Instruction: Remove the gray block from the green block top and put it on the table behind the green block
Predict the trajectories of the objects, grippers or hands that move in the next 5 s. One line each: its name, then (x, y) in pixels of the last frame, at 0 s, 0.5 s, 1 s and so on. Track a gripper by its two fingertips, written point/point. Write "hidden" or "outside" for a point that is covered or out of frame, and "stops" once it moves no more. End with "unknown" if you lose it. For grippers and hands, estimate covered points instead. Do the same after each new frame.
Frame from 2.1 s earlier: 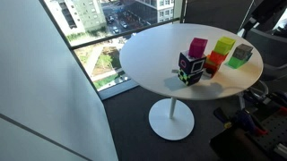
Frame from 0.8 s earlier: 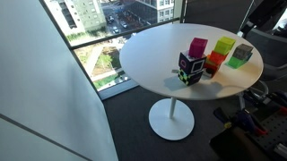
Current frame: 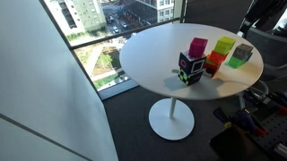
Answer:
gripper: (257, 28)/(243, 33) (261, 22)/(245, 26) (263, 14)/(247, 17) (271, 8)/(254, 11) (274, 10)/(258, 14) (273, 16)/(258, 21) (268, 24)/(254, 29) (268, 26)/(253, 31) (267, 27)/(253, 32) (267, 30)/(253, 36) (264, 33)/(250, 39)

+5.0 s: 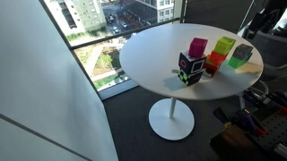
gray translucent block: (243, 52) (243, 52) (243, 52) (243, 52) (243, 52) (242, 51) (241, 48) (239, 46) (234, 45) (230, 46) (229, 48)
gripper: (264, 33)/(250, 39) (260, 38)/(246, 44) (258, 42)/(245, 48) (255, 44)/(242, 50) (254, 46)/(241, 51) (250, 49)/(242, 52) (250, 45)/(242, 49) (247, 42)/(239, 46) (242, 42)/(234, 45) (236, 42)/(229, 45) (234, 45)/(227, 48)

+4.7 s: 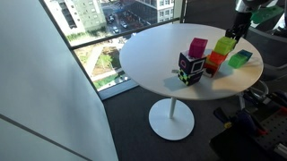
gray translucent block: (229, 47) (228, 48) (228, 50) (228, 51) (228, 52) (228, 54) (229, 54) (230, 55) stops
gripper: (235, 43)/(228, 46) (234, 46)/(227, 49) (235, 46)/(228, 50) (234, 47)/(227, 50) (233, 48)/(226, 51) (233, 50)/(226, 53) (234, 52)/(226, 55) (234, 53)/(227, 56) (235, 53)/(228, 56) (237, 52)/(228, 56) (239, 49)/(227, 55)

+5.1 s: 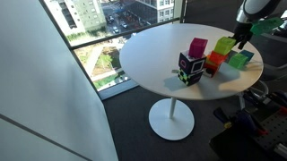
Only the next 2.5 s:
gripper: (239, 49)/(227, 54) (242, 46)/(229, 51) (250, 41)/(236, 45) (260, 32)/(245, 37) (268, 23)/(252, 28) (271, 15)/(254, 20)

